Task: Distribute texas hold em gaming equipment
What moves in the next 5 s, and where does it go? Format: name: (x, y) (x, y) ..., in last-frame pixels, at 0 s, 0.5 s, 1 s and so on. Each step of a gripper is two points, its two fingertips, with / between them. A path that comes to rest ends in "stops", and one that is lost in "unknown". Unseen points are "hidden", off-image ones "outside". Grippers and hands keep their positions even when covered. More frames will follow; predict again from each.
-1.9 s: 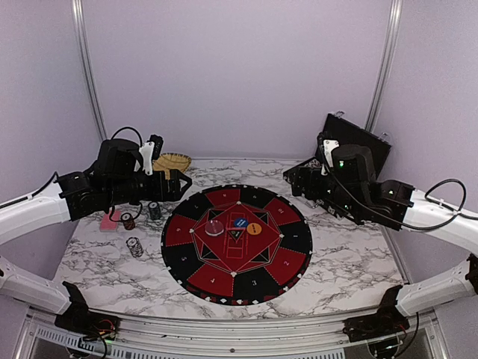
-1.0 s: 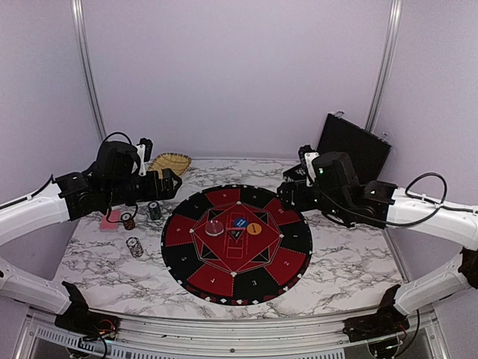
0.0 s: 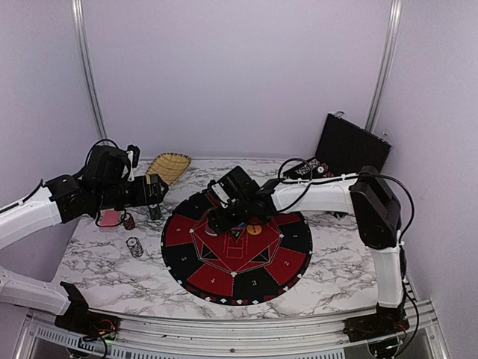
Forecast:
clear round dealer button: (214, 227) hidden hidden hidden hidden hidden hidden hidden hidden (213, 211) (213, 211)
right gripper: (211, 231)/(210, 220) (210, 235)/(209, 223) (209, 235)/(214, 224) (210, 233)/(214, 223) (206, 230)/(210, 219) (209, 219)/(212, 209) (209, 218)/(213, 207) (209, 217)/(213, 206) (211, 216)/(213, 205) (216, 214)/(214, 202) (226, 218)/(224, 207)

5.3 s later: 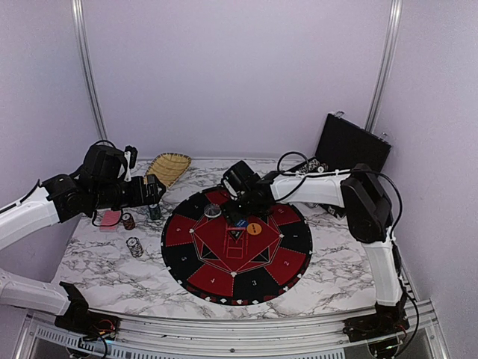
right gripper: (232, 222)/(231, 211) (234, 224)/(234, 213) (237, 227)/(236, 216) (239, 229)/(239, 218) (239, 228)/(239, 218) (249, 225)/(249, 215) (258, 221)/(258, 212) (262, 220)/(262, 211) (264, 220)/(264, 210) (253, 225)/(251, 214) (255, 233)/(254, 222)

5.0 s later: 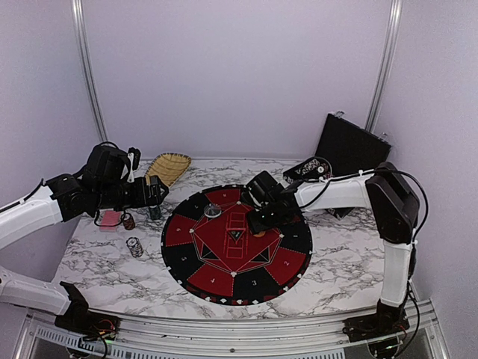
orange big blind button: (258, 231) hidden hidden hidden hidden hidden hidden hidden hidden hidden (203, 254)
right gripper: (255, 233)/(255, 222) (255, 236)/(256, 225) (256, 241)/(257, 231) (256, 246)/(257, 235) (252, 252)/(252, 241) (228, 268)/(229, 258) (209, 270)/(210, 259) (202, 267)/(204, 256) (202, 266)/(204, 255) (205, 264)/(204, 252) (207, 260)/(203, 248)

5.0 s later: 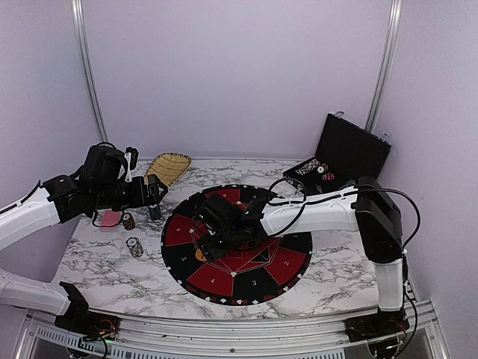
left gripper: (168, 191)/(168, 187) (169, 192)/(169, 188) (169, 192)/(169, 188) (169, 192)/(169, 188) (169, 192)/(169, 188) (169, 193)/(169, 189) (170, 194)/(170, 190) (171, 194)/(171, 190) (166, 192)/(166, 188) (162, 201)/(163, 194) (159, 206)/(164, 199)
right gripper: (208, 260)/(203, 248) (224, 250)/(218, 237) (232, 245)/(228, 232) (233, 248)/(228, 236) (232, 254)/(227, 243) (228, 268)/(222, 257) (224, 274)/(218, 262) (223, 276)/(213, 262) (237, 238)/(231, 225) (254, 188)/(253, 182) (253, 186)/(253, 180)

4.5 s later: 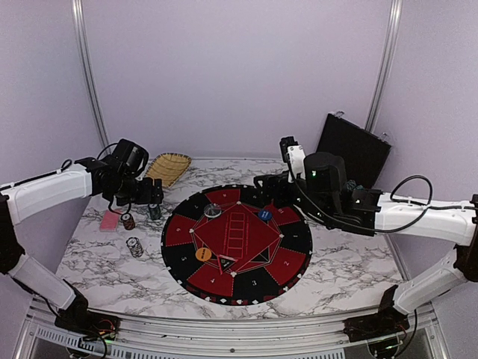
left gripper: (161, 202)/(163, 195) (159, 206)/(164, 200) (157, 209)/(163, 202) (155, 211)/(163, 204) (153, 212)/(162, 206) (150, 211)/(161, 207) (149, 210)/(160, 208) stops

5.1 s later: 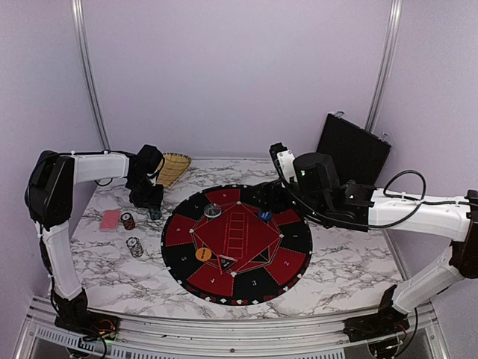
small stack of green chips: (154, 204) (158, 201) (163, 197) (183, 191) (195, 191) (198, 196) stops
left gripper: (149, 206)/(160, 204) (153, 203)/(164, 201) (157, 200)/(169, 197) (178, 194)/(189, 191) (190, 194)/(201, 191) (192, 199)/(204, 196) (190, 199)/(206, 195) (193, 185)/(208, 185) (171, 188)/(182, 186) (154, 201)/(166, 197) (152, 211)/(162, 206)
right gripper: (250, 192)/(251, 186) (250, 194)/(251, 188) (250, 195)/(250, 189) (253, 198)/(254, 192) (257, 199)/(258, 193) (261, 202)/(261, 196) (261, 203)/(262, 197) (263, 201)/(264, 195) (263, 202)/(264, 196) stops

